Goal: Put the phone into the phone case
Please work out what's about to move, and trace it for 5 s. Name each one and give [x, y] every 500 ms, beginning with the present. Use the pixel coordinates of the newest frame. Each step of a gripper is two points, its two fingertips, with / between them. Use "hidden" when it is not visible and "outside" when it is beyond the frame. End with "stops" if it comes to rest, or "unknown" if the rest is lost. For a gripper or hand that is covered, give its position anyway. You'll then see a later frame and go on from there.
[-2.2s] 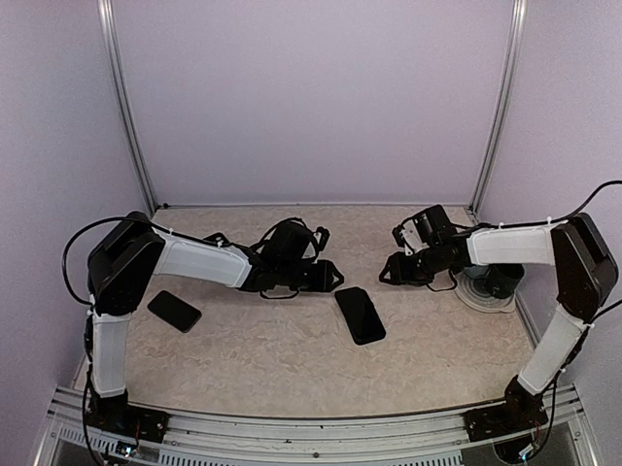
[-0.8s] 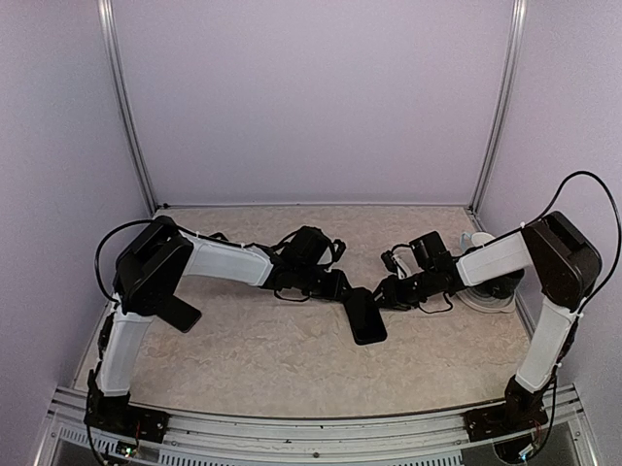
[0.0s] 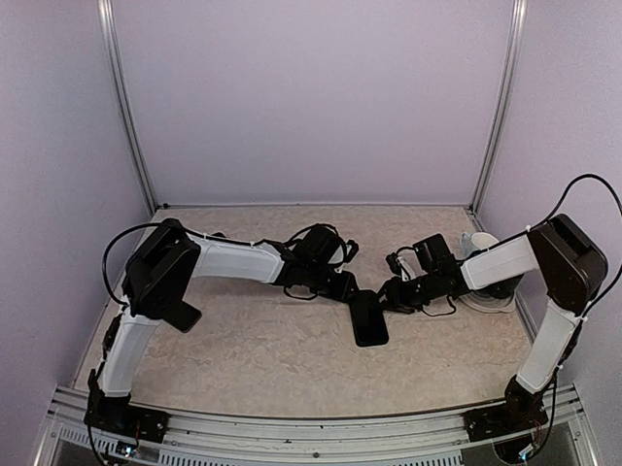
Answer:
robot's left gripper: [351, 295]/[359, 297] [353, 298]/[368, 302] [346, 294]/[360, 298] [357, 290]/[365, 291] [355, 291]/[363, 293] [354, 294]/[360, 295] [352, 297]/[359, 298] [355, 297]/[359, 298] [360, 298]/[362, 299] [362, 301]/[364, 302] [363, 304]/[366, 305]
robot's right gripper: [371, 304]/[380, 307] [375, 300]/[388, 302] [380, 285]/[392, 286] [380, 291]/[390, 292] [378, 293]/[388, 295] [377, 297]/[387, 299] [378, 300]/[388, 301] [378, 301]/[388, 302] [381, 300]/[391, 302] [385, 287]/[391, 288] [382, 301]/[383, 301]

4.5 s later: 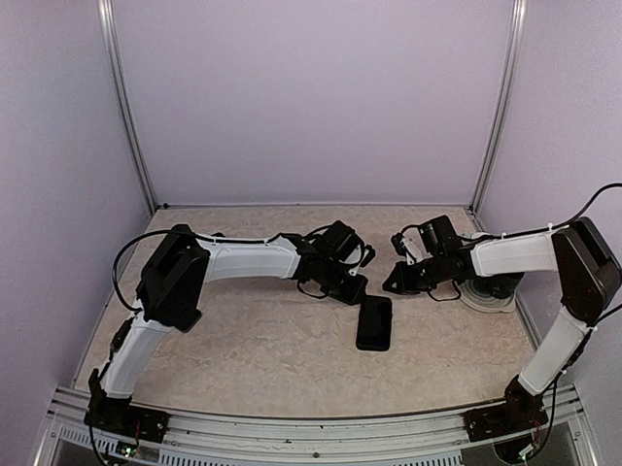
robot's left gripper: [362, 302]/[365, 303] [363, 304]/[366, 306] [362, 307]/[366, 309] [363, 309]/[366, 311] [363, 310]/[363, 310] [368, 293]/[378, 298] [347, 304]/[356, 305] [343, 309]/[351, 310] [354, 314]/[362, 316] [371, 317]/[374, 318] [362, 316]/[365, 317]
robot's right gripper: [384, 287]/[387, 287] [382, 301]/[382, 301] [382, 300]/[382, 300] [384, 302]/[384, 302] [392, 303]/[393, 303] [390, 301]/[405, 302] [386, 299]/[386, 299] [363, 307]/[363, 307] [370, 311]/[370, 311] [379, 312]/[379, 312] [390, 307]/[403, 309]

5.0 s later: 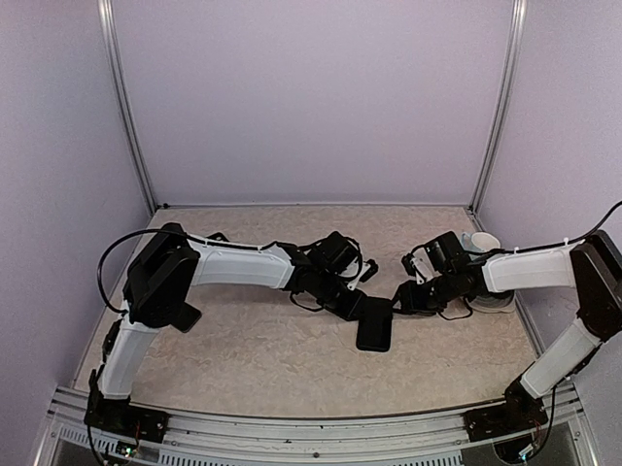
black phone: [374, 324] [374, 324] [374, 324] [374, 324] [374, 324] [374, 324] [375, 325] [382, 331] [389, 335] [395, 338] [395, 338]
robot's left gripper: [362, 316]/[365, 317] [371, 320]/[374, 322] [369, 334]/[369, 334] [366, 331]/[366, 332] [353, 287]/[359, 289] [354, 299]/[365, 302] [363, 304]/[369, 305] [366, 328]/[372, 329] [375, 349]/[380, 350] [349, 309]/[357, 311] [356, 308]/[363, 310]
robot's right gripper: [390, 308]/[404, 309] [388, 315]/[397, 316] [389, 314]/[398, 315] [390, 303]/[399, 304] [388, 309]/[398, 309] [386, 305]/[397, 305] [388, 304]/[394, 303] [390, 297]/[398, 296] [388, 295]/[389, 295] [380, 305]/[380, 305] [376, 309]/[376, 309]

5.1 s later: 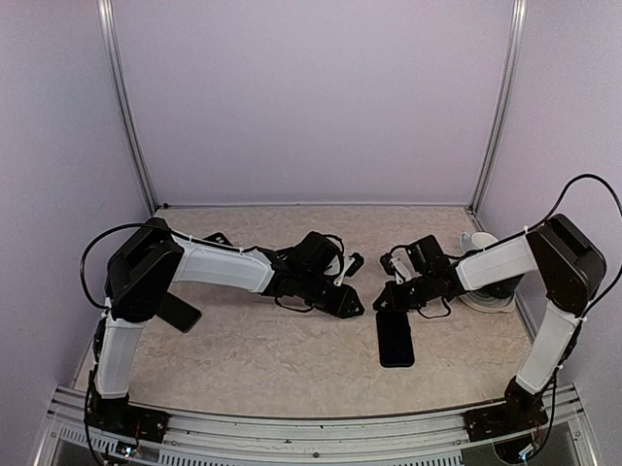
black phone: [395, 338] [395, 340] [395, 343] [396, 345] [396, 345] [395, 345] [395, 345] [404, 326] [414, 305] [414, 299] [414, 299]
robot's left gripper: [355, 310]/[362, 312] [355, 313]/[363, 315] [350, 312]/[358, 314] [357, 314]/[364, 316] [338, 312]/[358, 317] [317, 286]/[347, 294] [314, 284]/[344, 292] [299, 280]/[331, 287] [265, 259]/[298, 261] [228, 246]/[262, 248] [223, 260]/[246, 260]
robot's right gripper: [377, 311]/[378, 311] [384, 304]/[384, 304] [388, 321]/[389, 321] [386, 319]/[386, 319] [381, 309]/[419, 305] [374, 347]/[415, 343] [374, 352]/[412, 348] [394, 326]/[421, 324] [403, 303]/[428, 301] [396, 291]/[430, 288] [398, 276]/[432, 273]

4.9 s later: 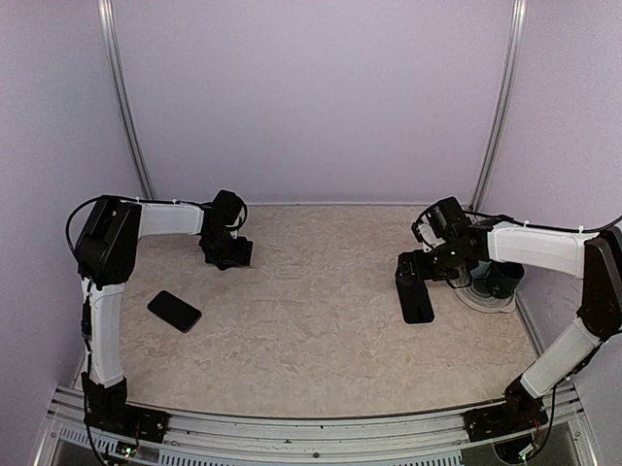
black phone case with camera cutout: [223, 250] [223, 250] [306, 310] [321, 345] stops
black phone with silver edge: [174, 311] [174, 311] [174, 311] [174, 311] [174, 311] [174, 311] [174, 311] [174, 311] [174, 311] [190, 314] [225, 323]
robot's left gripper: [222, 261]/[248, 262] [242, 262]/[248, 262] [324, 325]/[325, 325] [337, 368]/[337, 368] [325, 358]/[331, 380] [198, 234]/[237, 219] [137, 295]/[160, 265] [132, 314]/[150, 287] [146, 318]/[168, 292] [153, 314]/[174, 295] [205, 318]/[230, 304]
robot's right gripper: [398, 276]/[431, 273] [402, 267]/[437, 265] [405, 267]/[438, 265] [408, 266]/[441, 265] [407, 266]/[439, 264] [410, 254]/[443, 254] [388, 242]/[416, 241] [356, 254]/[380, 250] [360, 249]/[387, 245] [366, 249]/[395, 243] [370, 247]/[400, 241]

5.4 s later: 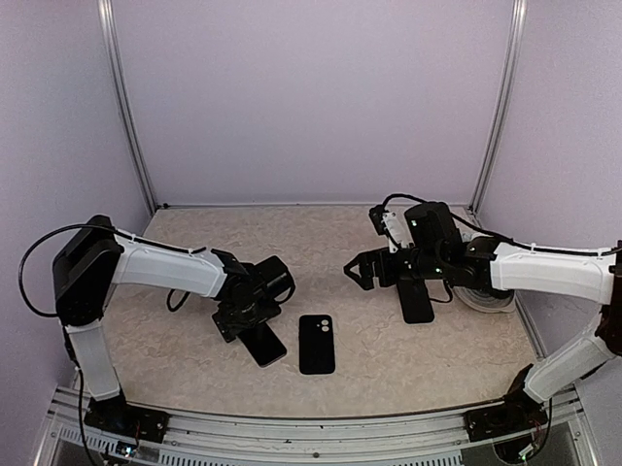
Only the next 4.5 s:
black phone case with camera cutout: [317, 345] [317, 345] [317, 345] [317, 345] [319, 345] [324, 345] [324, 345] [327, 344] [340, 343] [343, 343]
black phone with silver edge: [259, 338] [259, 338] [259, 338] [262, 338] [271, 338] [281, 330] [300, 292] [354, 279] [369, 279] [362, 293]
robot's left gripper: [233, 333]/[265, 314] [200, 303]/[231, 274] [156, 288]/[188, 258] [150, 288]/[181, 258] [157, 286]/[189, 257] [158, 292]/[190, 264] [193, 303]/[227, 286] [280, 341]/[303, 345] [320, 349]/[334, 355] [300, 335]/[318, 341]
robot's right gripper: [345, 270]/[377, 261] [281, 286]/[318, 272] [239, 338]/[272, 318] [244, 339]/[276, 322] [255, 340]/[279, 326] [261, 336]/[285, 320] [279, 280]/[307, 269] [346, 275]/[373, 269] [360, 270]/[387, 264] [338, 299]/[363, 289]

